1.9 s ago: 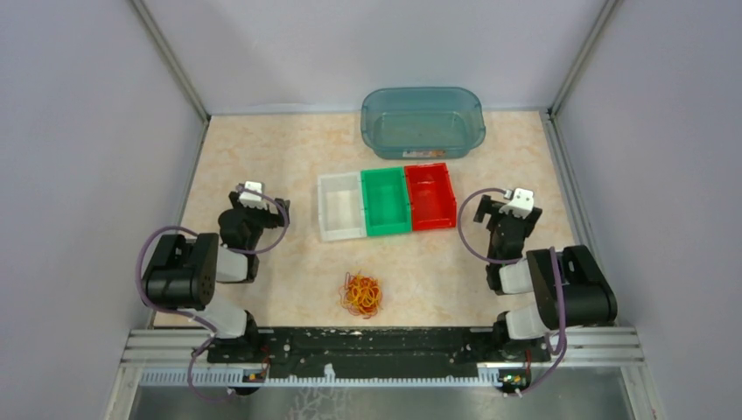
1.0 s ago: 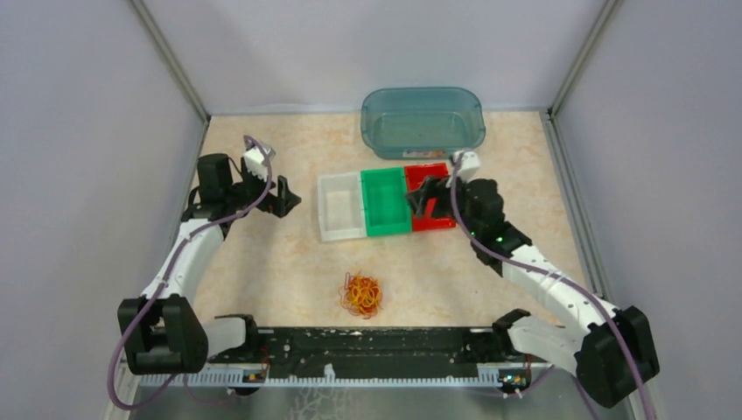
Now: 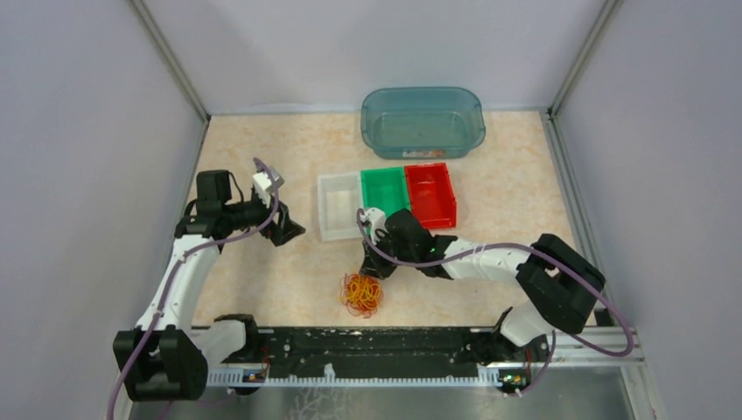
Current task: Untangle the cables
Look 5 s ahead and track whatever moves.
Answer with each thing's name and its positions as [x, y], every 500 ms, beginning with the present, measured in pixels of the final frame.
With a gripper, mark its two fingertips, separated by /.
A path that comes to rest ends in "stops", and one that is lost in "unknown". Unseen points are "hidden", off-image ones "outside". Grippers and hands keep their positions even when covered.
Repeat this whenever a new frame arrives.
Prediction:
tangled orange, red and yellow cable bundle: [362, 295] [343, 263] [328, 258] [325, 260] [317, 261] [315, 261] [315, 261] [313, 256] [316, 257] [319, 254] [322, 245]
yellow cable: [362, 295] [343, 263] [328, 258] [325, 259] [317, 260] [315, 260] [315, 260] [313, 254] [315, 254] [318, 251] [321, 241]
robot's left gripper: [288, 208]/[305, 229] [291, 209]/[306, 230] [300, 220]/[308, 238] [308, 236]/[311, 245] [311, 240]/[311, 240] [310, 240]/[310, 240] [309, 237]/[309, 237] [309, 232]/[309, 232] [310, 230]/[310, 230] [311, 223]/[311, 223] [309, 208]/[309, 208]
robot's right gripper: [360, 272]/[360, 272] [333, 236]/[333, 235] [314, 232]/[314, 232] [309, 239]/[310, 238] [306, 239]/[312, 232] [348, 190]/[362, 186] [356, 187]/[359, 187] [363, 187]/[371, 187] [363, 175]/[370, 175] [379, 174]/[391, 176] [330, 194]/[346, 184]

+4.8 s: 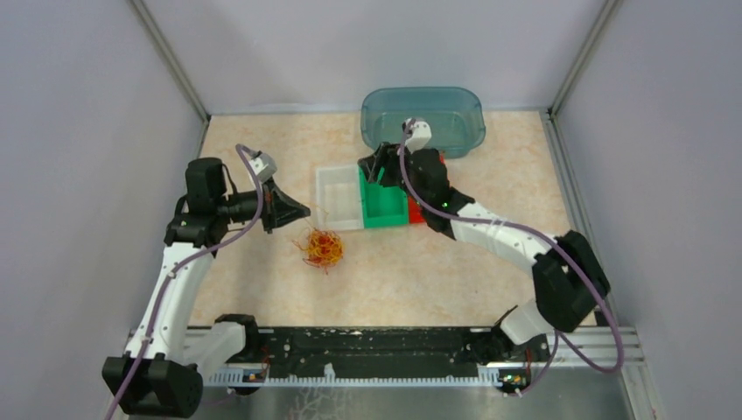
tangled orange, red and yellow cable bundle: [322, 248] [324, 249] [326, 254] [325, 266] [322, 275] [311, 270] [308, 266] [309, 265] [310, 266] [313, 265] [319, 262]
yellow cable: [321, 245] [320, 241] [319, 241] [315, 235] [309, 223] [287, 183] [273, 149] [244, 120] [258, 129] [280, 152] [294, 184]
robot's left gripper: [310, 211]/[310, 211] [307, 207]/[307, 207] [306, 209]/[306, 209] [304, 204]/[304, 204] [294, 174]/[294, 174] [265, 118]/[265, 118] [248, 82]/[248, 82] [193, 16]/[193, 16] [184, 24]/[184, 24] [233, 59]/[233, 59] [290, 174]/[290, 174]
robot's right gripper: [359, 162]/[377, 160] [301, 243]/[310, 225] [292, 243]/[298, 232] [301, 250]/[307, 238] [308, 261]/[316, 251] [313, 265]/[321, 256] [315, 265]/[324, 256] [321, 267]/[331, 258] [321, 260]/[333, 245] [304, 230]/[304, 229] [312, 209]/[312, 209]

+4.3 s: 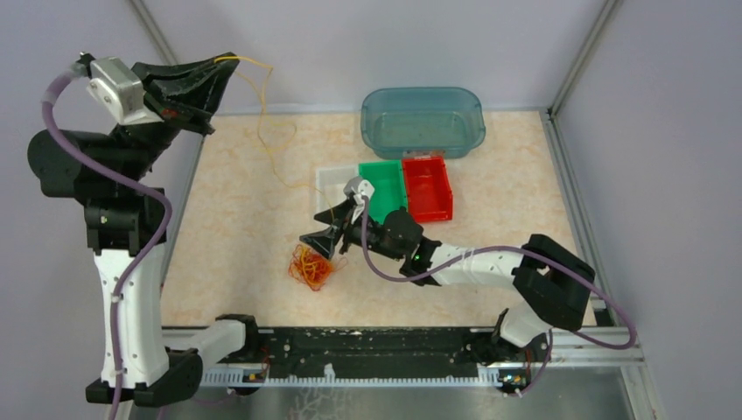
tangled orange, red and yellow cable bundle: [311, 267] [317, 263] [323, 259] [327, 257] [320, 257] [317, 257] [315, 258] [315, 261] [316, 264] [316, 268] [314, 272]
yellow cable: [274, 139] [288, 171] [303, 203] [314, 230] [309, 240] [309, 253] [310, 253] [310, 252] [309, 250] [308, 246] [305, 234]
robot's left gripper: [233, 55]/[233, 55] [262, 120]/[262, 120] [303, 209]/[303, 209] [311, 228]/[311, 230] [306, 219]/[309, 224] [309, 220]/[309, 220] [302, 213]/[302, 213] [308, 227]/[313, 246] [312, 227]/[314, 234] [311, 227]/[311, 227] [308, 216]/[308, 216]
robot's right gripper: [300, 236]/[313, 217] [310, 227]/[310, 227] [307, 205]/[307, 204] [279, 202]/[279, 202] [270, 205]/[270, 204] [268, 206]/[269, 204] [297, 227]/[304, 201] [299, 213]/[301, 206] [280, 215]/[280, 213] [290, 226]/[288, 207] [317, 254]/[309, 237]

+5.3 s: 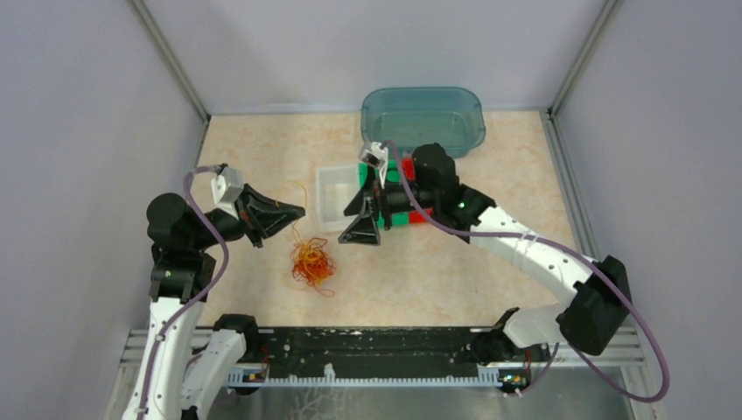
tangled orange, red and yellow cable bundle: [312, 262] [313, 270] [314, 281] [315, 295] [309, 299] [301, 305] stops
yellow cable: [301, 227] [301, 232] [301, 234] [298, 222] [277, 193] [255, 174] [257, 175] [265, 179] [273, 185] [270, 183] [254, 170]
robot's left gripper: [305, 210]/[305, 210] [304, 208]/[304, 208] [301, 199]/[301, 199] [287, 172]/[287, 172] [252, 113]/[252, 113] [222, 81]/[222, 81] [226, 86]/[226, 86] [246, 109]/[246, 109] [258, 126]/[258, 126] [259, 127]/[259, 127] [225, 101]/[225, 101]
robot's right gripper: [337, 240]/[342, 215] [299, 253]/[306, 222] [284, 263]/[289, 243] [303, 271]/[309, 256] [308, 270]/[316, 256] [307, 268]/[319, 248] [290, 246]/[304, 216] [265, 232]/[273, 199] [259, 242]/[263, 214] [258, 239]/[260, 221] [269, 227]/[270, 218]

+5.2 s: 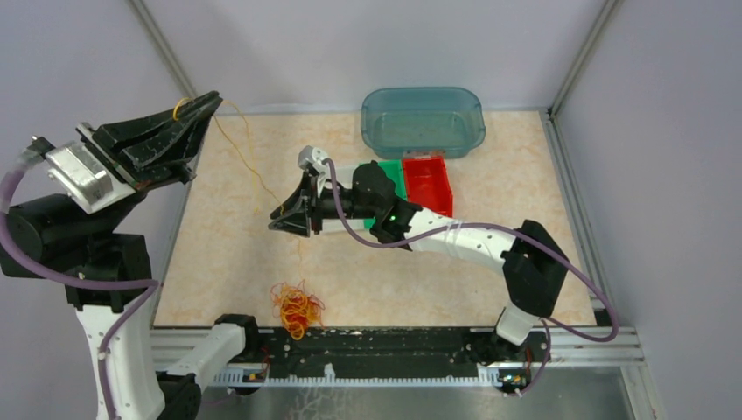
yellow cable: [247, 164] [268, 155] [294, 149] [317, 140] [326, 142] [332, 146] [335, 151] [341, 165] [343, 181] [340, 190] [337, 191]
robot's left gripper: [217, 92]/[217, 92] [219, 93]/[219, 93] [263, 133]/[263, 133] [308, 174]/[308, 174] [323, 165]/[323, 165] [329, 156]/[329, 156] [328, 151]/[328, 151] [328, 144]/[339, 151] [311, 146]/[330, 160] [254, 132]/[282, 143] [252, 138]/[280, 148]
robot's right gripper: [269, 224]/[270, 216] [278, 182]/[278, 182] [305, 121]/[305, 121] [315, 80]/[315, 79] [308, 93]/[309, 93] [319, 110]/[320, 110] [325, 116]/[326, 116] [340, 134]/[341, 134] [341, 142]/[342, 142] [326, 175]/[327, 175] [329, 183]/[337, 181]

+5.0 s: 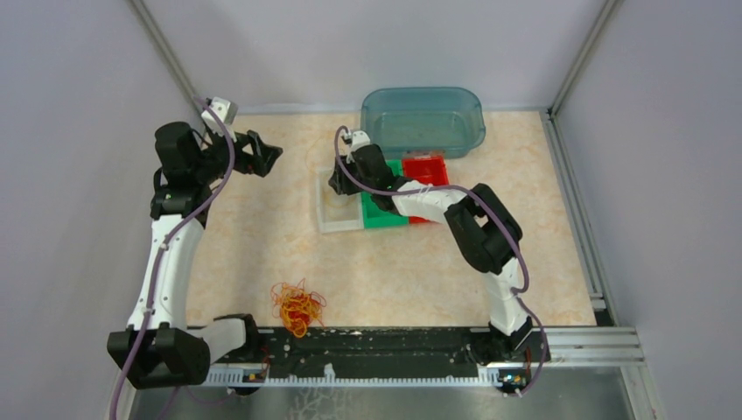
robot's right gripper: [329, 183]/[337, 181] [324, 168]/[335, 164] [323, 140]/[344, 131] [330, 155]/[345, 151] [329, 151]/[329, 151] [336, 150]/[337, 150] [340, 175]/[340, 175] [334, 185]/[334, 185] [329, 189]/[340, 185] [323, 167]/[338, 162] [308, 166]/[323, 159]

